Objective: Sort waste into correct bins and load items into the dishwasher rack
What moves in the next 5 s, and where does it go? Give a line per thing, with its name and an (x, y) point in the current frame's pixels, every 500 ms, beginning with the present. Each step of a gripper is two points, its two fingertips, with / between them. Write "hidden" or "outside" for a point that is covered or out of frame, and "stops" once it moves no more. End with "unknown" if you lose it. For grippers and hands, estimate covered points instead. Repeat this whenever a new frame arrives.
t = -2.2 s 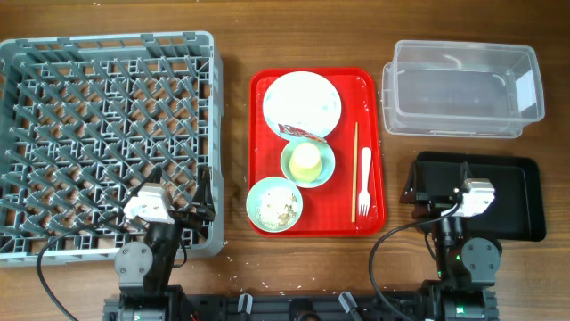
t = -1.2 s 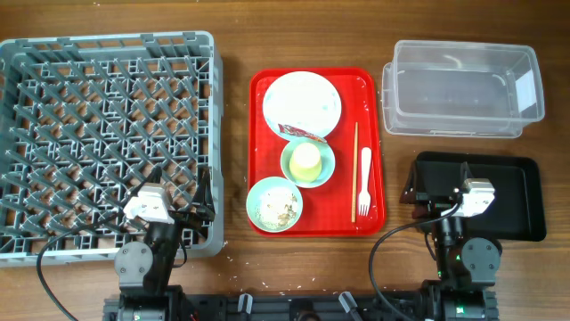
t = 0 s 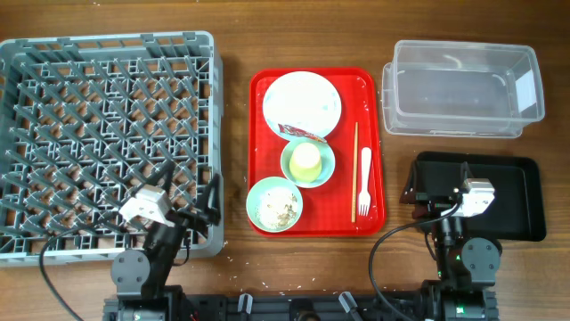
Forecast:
crumpled white napkin: (305, 101) (305, 101) (305, 101) (305, 101) (305, 101) (305, 101) (306, 100) (309, 98) (315, 86) (375, 86) (430, 93)
robot's right gripper: (415, 161)/(461, 163) (415, 161)/(461, 163) (447, 161)/(462, 150) (359, 73)/(398, 57) (274, 78)/(313, 64) (248, 112)/(278, 101) (272, 114)/(281, 112) (268, 107)/(269, 107) (296, 61)/(297, 61) (459, 30)/(461, 32) (343, 50)/(375, 51)

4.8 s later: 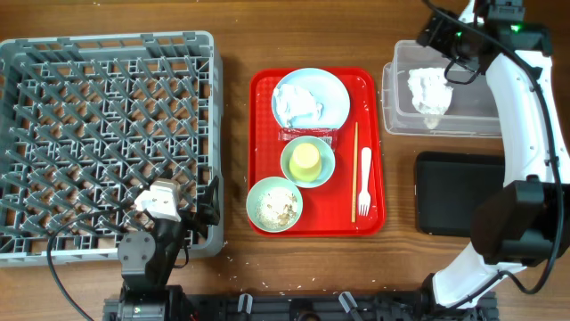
crumpled white napkin: (297, 104) (297, 104) (297, 104) (418, 91) (445, 91) stops
red wrapper: (308, 136) (308, 136) (306, 136) (306, 136) (306, 134) (306, 134) (306, 134) (305, 134) (355, 115) (473, 117) (473, 117)
robot's right gripper: (417, 33)/(448, 48) (285, 95)/(312, 90) (298, 112)/(299, 112) (433, 54)/(433, 55) (357, 67)/(395, 76) (328, 126)/(348, 146) (327, 126)/(338, 145) (330, 135)/(336, 146) (393, 77)/(393, 77) (487, 42)/(503, 73) (301, 74)/(339, 71)

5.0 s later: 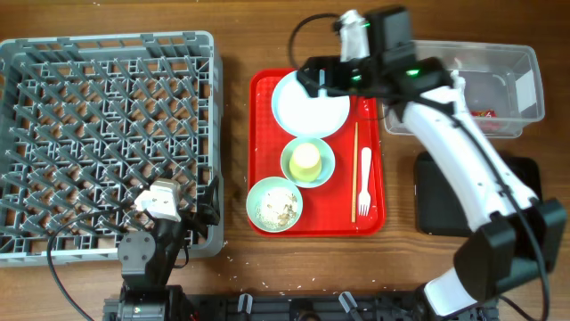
light blue plate: (311, 103) (311, 103) (311, 103) (311, 103) (311, 103) (311, 103) (311, 103) (287, 91) (212, 66) (165, 60) (157, 72)
robot's left gripper: (171, 170)/(215, 177) (171, 170)/(215, 177) (159, 171)/(204, 174) (192, 156)/(235, 187) (239, 81)/(278, 93) (269, 89)/(296, 87) (271, 104)/(275, 103) (267, 89)/(267, 89) (128, 65)/(128, 65) (126, 56)/(126, 56) (163, 59)/(176, 60)
robot's right gripper: (301, 74)/(339, 71) (250, 104)/(281, 98) (440, 52)/(482, 80) stops

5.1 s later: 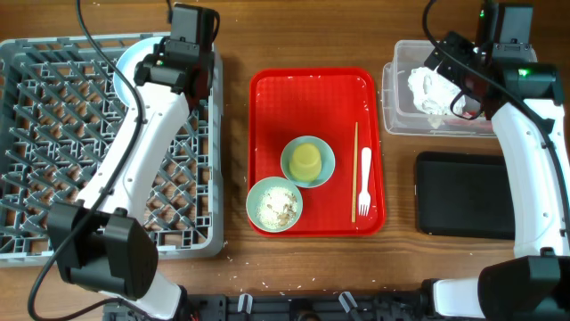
light blue plate: (156, 74) (157, 75) (158, 74) (163, 70) (165, 73) (165, 75) (165, 76) (165, 74) (166, 70) (121, 55) (89, 49)
robot's left gripper: (176, 60)/(183, 60) (208, 79)/(208, 79) (186, 62)/(186, 62) (201, 81)/(201, 81) (193, 85)/(193, 85) (191, 74)/(191, 74) (73, 92)/(93, 66) (119, 90)/(137, 73) (135, 86)/(137, 84) (109, 72)/(109, 72) (17, 40)/(17, 40)
robot's right gripper: (440, 53)/(481, 80) (440, 53)/(481, 80) (440, 53)/(481, 80) (440, 53)/(481, 80) (440, 53)/(481, 80) (440, 53)/(481, 80) (431, 48)/(467, 80) (417, 64)/(451, 96) (417, 67)/(451, 99) stops

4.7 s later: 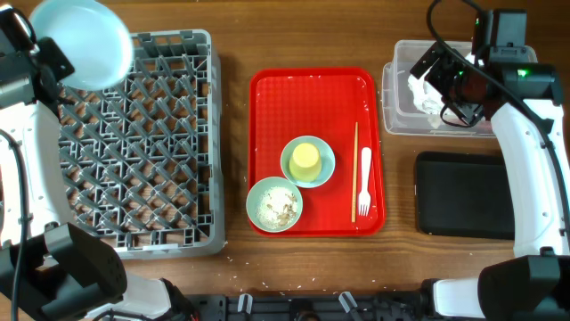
light blue plate: (82, 44) (95, 54) (106, 66) (111, 73) stops
yellow cup: (305, 161) (305, 161) (305, 161) (305, 161) (305, 161) (305, 161) (304, 160) (302, 157) (269, 113) (187, 113) (138, 131)
robot's left gripper: (44, 60)/(44, 60) (43, 51)/(43, 51) (53, 44)/(76, 45) (132, 66)/(182, 56) (155, 92)/(200, 82) (88, 127)/(124, 90) (14, 193)/(27, 139) stops
robot's right gripper: (417, 67)/(451, 99) (418, 71)/(453, 102) (417, 72)/(453, 103) (380, 78)/(416, 101) (300, 139)/(346, 140) (338, 119)/(376, 126) (287, 163)/(327, 152) (288, 170)/(316, 162) (267, 126)/(293, 119) (166, 127)/(190, 118) (271, 101)/(303, 100)

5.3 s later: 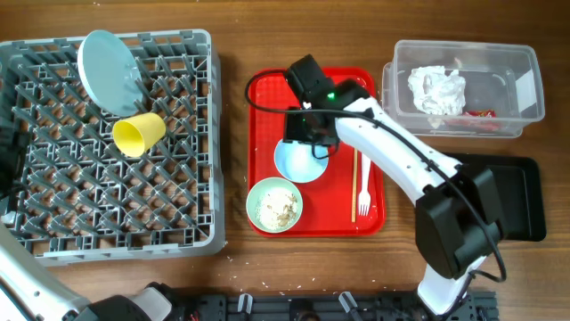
yellow cup: (139, 135) (139, 135) (139, 135) (138, 133) (116, 139) (104, 150) (107, 155) (106, 157) (92, 157) (76, 160) (60, 165)
robot's left gripper: (12, 195)/(24, 141) (12, 195)/(24, 141) (117, 114)/(139, 87) (127, 124)/(151, 103) (138, 120)/(138, 120) (97, 140)/(97, 139) (94, 172)/(90, 145) (119, 138)/(120, 136) (87, 160)/(87, 160) (76, 152)/(76, 152) (46, 167)/(46, 167)
robot's right gripper: (285, 134)/(308, 136) (373, 73)/(415, 94) (452, 65)/(488, 99) stops

